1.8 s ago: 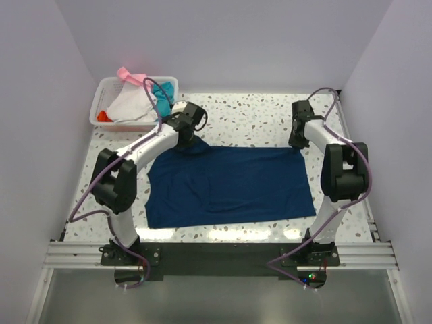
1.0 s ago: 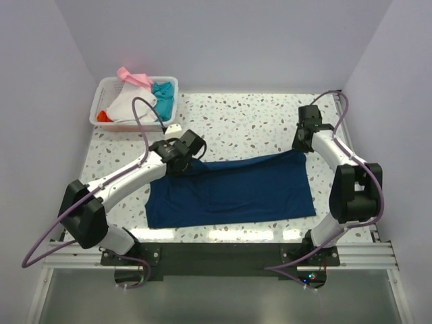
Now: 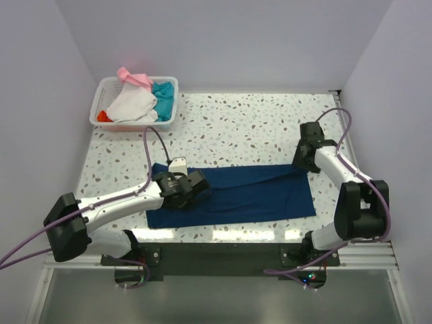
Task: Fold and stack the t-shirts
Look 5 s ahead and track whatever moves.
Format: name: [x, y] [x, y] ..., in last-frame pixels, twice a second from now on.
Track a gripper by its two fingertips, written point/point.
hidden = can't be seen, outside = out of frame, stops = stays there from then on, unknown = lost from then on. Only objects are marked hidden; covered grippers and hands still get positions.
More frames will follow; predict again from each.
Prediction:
navy blue t-shirt: [231, 195] [231, 195] [231, 195] [247, 184] [258, 184] [259, 184] [260, 184] [259, 183] [251, 170] [248, 164] [247, 163]
robot's left gripper: [175, 202]/[188, 200] [165, 194]/[189, 187] [179, 197]/[201, 192] [200, 165]/[220, 162] [245, 134]/[262, 129] [249, 133]/[265, 127] [197, 140]/[217, 137] [178, 177]/[199, 173] [175, 178]/[197, 175] [196, 207]/[217, 209] [213, 220]/[230, 222]
robot's right gripper: [299, 167]/[312, 171] [280, 155]/[302, 160] [261, 169]/[280, 174] [265, 186]/[285, 192] [239, 235]/[257, 232] [233, 199]/[254, 197] [240, 185]/[262, 183] [239, 181]/[260, 178] [223, 161]/[244, 158] [230, 161]/[252, 160] [269, 186]/[292, 190]

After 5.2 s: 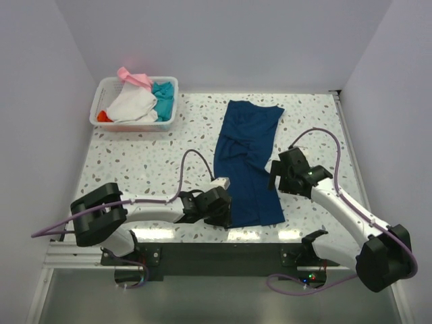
navy blue t-shirt: [247, 163] [247, 163] [246, 163] [244, 165] [245, 169] [245, 173] [243, 177] [244, 165] [244, 157] [244, 153] [244, 153]
robot's left gripper: [222, 221]/[232, 222] [225, 225]/[229, 225] [227, 222]/[227, 222] [217, 225]/[217, 225] [214, 230]/[214, 230] [213, 234]/[213, 234] [212, 240]/[212, 240] [224, 202]/[224, 202] [226, 170]/[226, 170] [223, 155]/[223, 155] [222, 153]/[223, 153]
robot's right gripper: [272, 186]/[295, 191] [274, 194]/[297, 199] [270, 207]/[291, 212] [265, 219]/[277, 221] [265, 230]/[274, 232] [267, 238]/[267, 238] [267, 236]/[267, 236] [266, 200]/[266, 200] [264, 172]/[264, 172] [266, 162]/[266, 162] [267, 159]/[268, 159]

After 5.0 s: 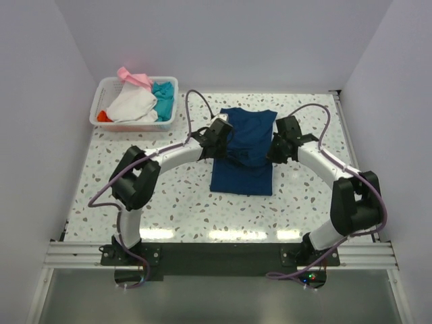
navy blue t-shirt: [244, 153] [244, 153] [244, 153] [244, 153] [244, 153] [244, 153] [244, 153] [243, 153] [240, 158] [238, 167] [238, 172]
robot's left gripper: [222, 154]/[222, 154] [207, 151]/[229, 151] [182, 183]/[204, 180] [181, 190]/[202, 186] [192, 193]/[212, 190] [207, 192]/[215, 191] [214, 189]/[215, 189] [212, 191]/[212, 191] [211, 193]/[211, 193] [200, 209]/[200, 209] [203, 193]/[203, 193]
robot's right gripper: [267, 159]/[267, 159] [254, 152]/[274, 160] [234, 172]/[253, 175] [228, 138]/[248, 139] [254, 156]/[276, 159] [268, 171]/[290, 177] [268, 179]/[290, 185] [264, 194]/[276, 196] [264, 199]/[265, 199] [263, 213]/[263, 213] [270, 206]/[270, 206]

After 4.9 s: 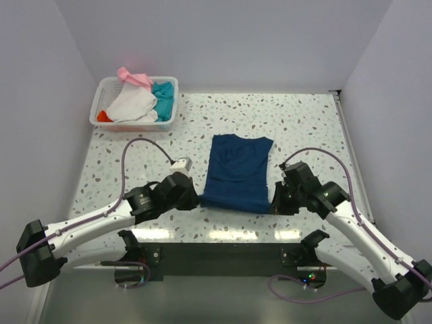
navy blue t-shirt: [238, 174] [238, 165] [238, 163] [238, 160] [239, 157] [239, 157] [238, 157] [238, 156] [243, 150] [264, 136] [289, 121]
robot's left gripper: [200, 199]/[200, 199] [204, 162]/[204, 162] [209, 141]/[209, 141] [215, 132]/[215, 132] [207, 124]/[227, 122] [181, 147]/[203, 144] [160, 184]/[180, 177] [155, 188]/[176, 180] [153, 189]/[173, 180] [151, 190]/[172, 181] [148, 190]/[169, 180]
robot's right gripper: [269, 212]/[269, 212] [272, 178]/[272, 178] [271, 160]/[271, 160] [268, 148]/[268, 148] [262, 130]/[279, 137] [259, 162]/[280, 167] [261, 169]/[280, 174] [260, 173]/[269, 176] [262, 158]/[262, 158] [291, 133]/[291, 133] [320, 123]/[320, 123]

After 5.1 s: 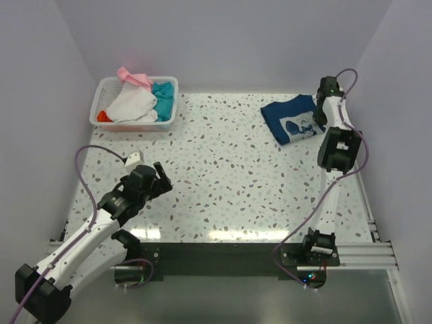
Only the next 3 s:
navy blue t-shirt: [293, 119] [312, 119] [311, 119] [307, 118] stops
robot's left gripper: [148, 190]/[169, 180] [147, 190]/[168, 180] [147, 189]/[168, 179] [146, 188]/[167, 178] [147, 188]/[168, 178] [149, 187]/[169, 177] [150, 173]/[170, 163]
robot's right gripper: [323, 124]/[323, 124] [337, 133]/[337, 133] [335, 130]/[336, 131] [325, 126]/[343, 135] [330, 125]/[347, 138] [317, 124]/[335, 136] [284, 130]/[304, 137]

